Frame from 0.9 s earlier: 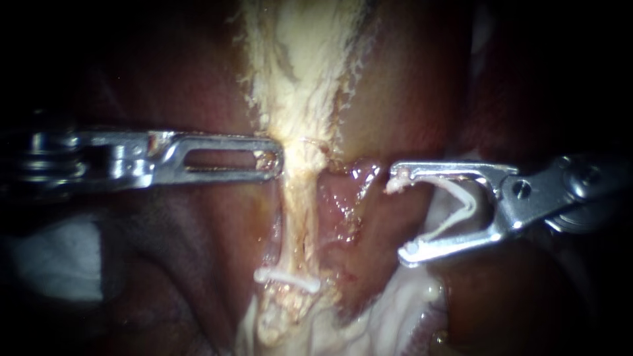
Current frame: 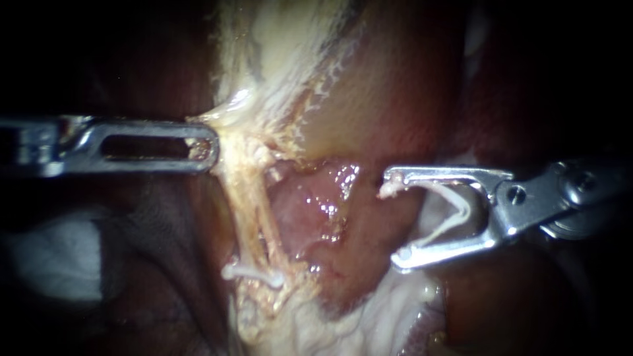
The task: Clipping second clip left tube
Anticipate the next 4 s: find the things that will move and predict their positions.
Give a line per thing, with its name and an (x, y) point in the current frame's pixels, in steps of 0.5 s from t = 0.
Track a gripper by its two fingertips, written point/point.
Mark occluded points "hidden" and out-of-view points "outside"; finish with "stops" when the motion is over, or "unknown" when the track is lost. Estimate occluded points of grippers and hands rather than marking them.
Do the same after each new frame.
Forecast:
white surgical clip: (432, 215) (373, 251) (318, 257) (298, 259) (285, 262) (271, 268) (257, 274) (244, 277) (240, 271)
left gripper: (218, 147)/(213, 150) (217, 150)/(212, 152) (218, 151)/(214, 154) (221, 153)/(216, 156) (224, 155)/(219, 158) (225, 157)/(220, 159) stops
right gripper: (385, 175)/(395, 264) (328, 212)/(337, 300) (281, 223)/(286, 301) (262, 227)/(267, 301) (259, 231)/(252, 302) (246, 239)/(238, 306) (222, 249)/(224, 312) (207, 254)/(212, 315) (207, 261)/(208, 289)

